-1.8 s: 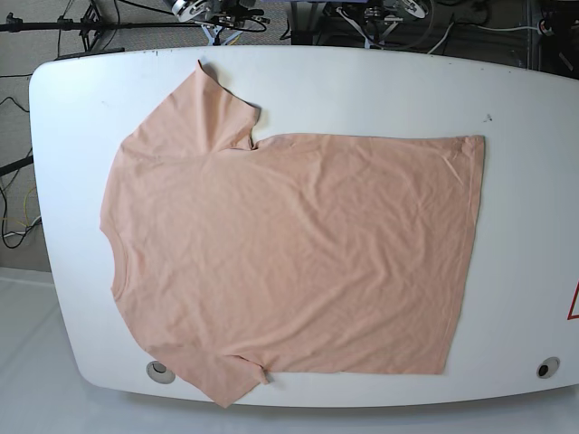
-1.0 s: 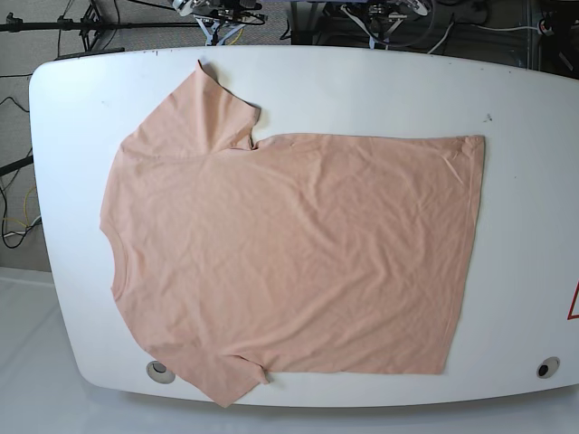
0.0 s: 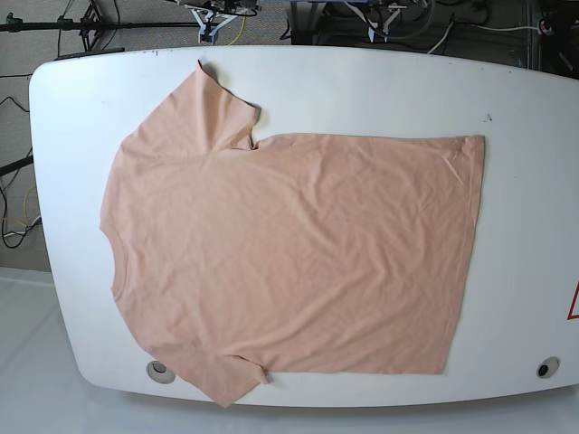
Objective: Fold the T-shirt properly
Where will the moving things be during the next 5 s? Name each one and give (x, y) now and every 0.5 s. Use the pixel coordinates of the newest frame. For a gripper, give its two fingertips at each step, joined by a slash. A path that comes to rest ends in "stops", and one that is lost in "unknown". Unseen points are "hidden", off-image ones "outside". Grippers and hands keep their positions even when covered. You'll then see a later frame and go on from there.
robot's left gripper: (367, 7)/(366, 7) (368, 13)/(367, 13) (371, 10)/(370, 10) outside (383, 2)/(381, 2) outside outside outside outside outside outside
robot's right gripper: (228, 12)/(227, 12) (229, 11)/(229, 11) (228, 13)/(227, 13) (230, 15)/(230, 15) (228, 15)/(228, 15) (227, 14)/(226, 14) (218, 11)/(218, 11) (216, 8)/(216, 8) outside (222, 0)/(221, 0) outside

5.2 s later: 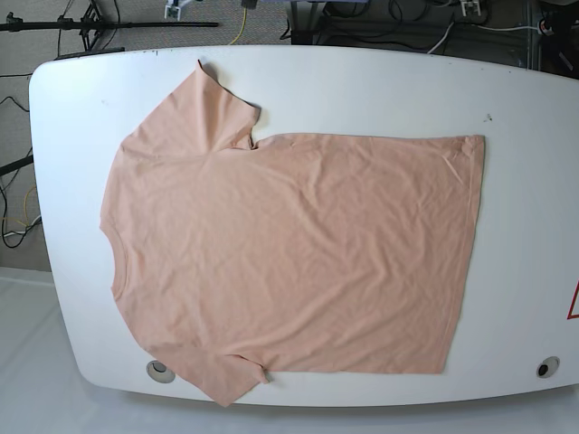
robot's left gripper: outside (514, 14)/(514, 14) (502, 13)/(500, 13) (516, 43)/(514, 43) (471, 46)/(468, 44) (456, 45)/(454, 44) (467, 67)/(465, 66) (468, 85)/(464, 82) (458, 85)/(452, 81) (470, 100)/(463, 96) (477, 121)/(470, 116)
robot's right gripper: outside outside outside (90, 6)/(90, 6) (81, 33)/(80, 33) (79, 52)/(79, 52) (87, 79)/(86, 79) (74, 93)/(73, 93) (69, 127)/(67, 127) (66, 140)/(60, 140) (61, 139)/(55, 140)

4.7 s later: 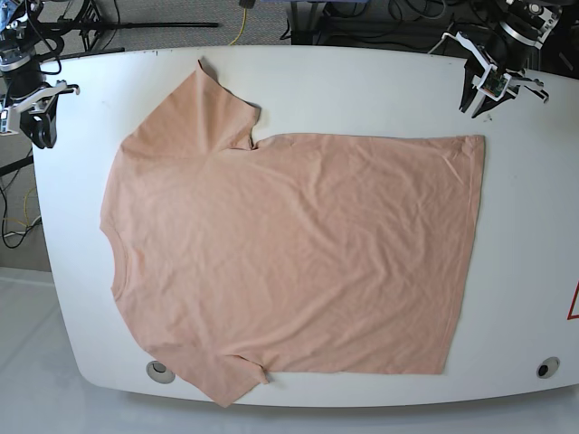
robot's left gripper: (475, 115)/(468, 110) (478, 124)/(471, 119) (481, 132)/(473, 127) (486, 132)/(468, 121) (495, 130)/(478, 121) (500, 136)/(484, 128) (497, 146)/(481, 138) (497, 144)/(482, 137) (497, 140)/(482, 133) stops
robot's right gripper: (53, 146)/(47, 147) (73, 133)/(67, 133) (98, 132)/(85, 134) (115, 135)/(96, 136) (121, 135)/(104, 135) (128, 130)/(111, 131) (146, 129)/(128, 132) (151, 129)/(133, 132) (159, 134)/(141, 139) (152, 131)/(135, 135) (149, 128)/(132, 133)

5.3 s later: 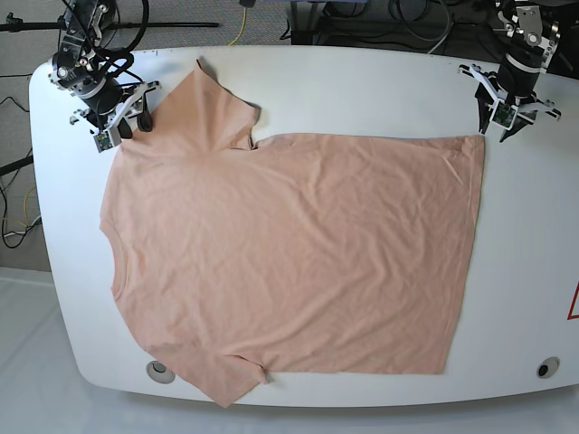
robot's left gripper: (501, 140)/(486, 133) (501, 140)/(486, 133) (501, 141)/(486, 133) (501, 140)/(486, 133) (497, 141)/(482, 134) (494, 153)/(477, 145) (527, 156)/(498, 149) (577, 162)/(560, 166) (551, 144)/(537, 148) (563, 151)/(539, 154) (547, 157)/(527, 160)
robot's right gripper: (146, 127)/(130, 132) (147, 128)/(132, 133) (148, 136)/(138, 140) (149, 139)/(148, 139) (157, 138)/(156, 139) (162, 138)/(149, 144) (163, 136)/(147, 144) (166, 136)/(149, 143) stops

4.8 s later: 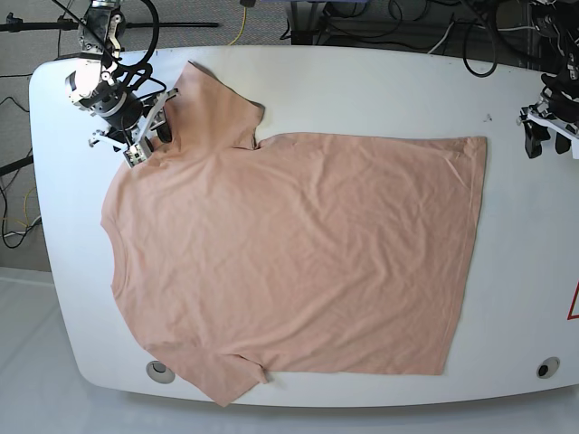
robot's left gripper: (560, 153)/(536, 157) (531, 161)/(512, 163) (529, 154)/(513, 156) (525, 154)/(506, 156) (516, 153)/(496, 155) (504, 151)/(485, 154) (494, 155)/(476, 156) (489, 156)/(472, 156) (480, 155)/(479, 155) (481, 156)/(480, 156) (478, 151)/(478, 151)
robot's right gripper: (170, 136)/(154, 144) (169, 138)/(153, 146) (162, 143)/(161, 143) stops

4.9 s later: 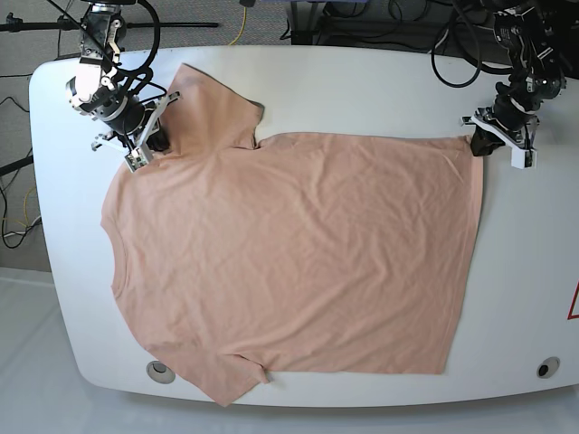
peach T-shirt: (281, 244) (283, 239) (285, 235) (286, 230) (288, 226) (290, 223) (292, 219) (293, 217) (289, 222) (288, 228) (289, 234)
robot's left gripper: (480, 154)/(479, 154) (481, 147)/(480, 147) (482, 141)/(481, 141) (481, 130)/(480, 130) (482, 125)/(481, 125) (483, 122)/(482, 122) (485, 112)/(484, 112) (489, 130)/(488, 130) (495, 143)/(494, 143) (499, 177)/(498, 177) (503, 208)/(502, 208)
robot's right gripper: (163, 147)/(163, 148) (164, 147)/(163, 148) (144, 149)/(143, 149) (148, 148)/(147, 148) (145, 134)/(145, 134) (147, 138)/(146, 139) (150, 132)/(149, 133) (130, 144)/(129, 145) (121, 152)/(117, 153) (125, 178)/(123, 178) (137, 214)/(136, 214)

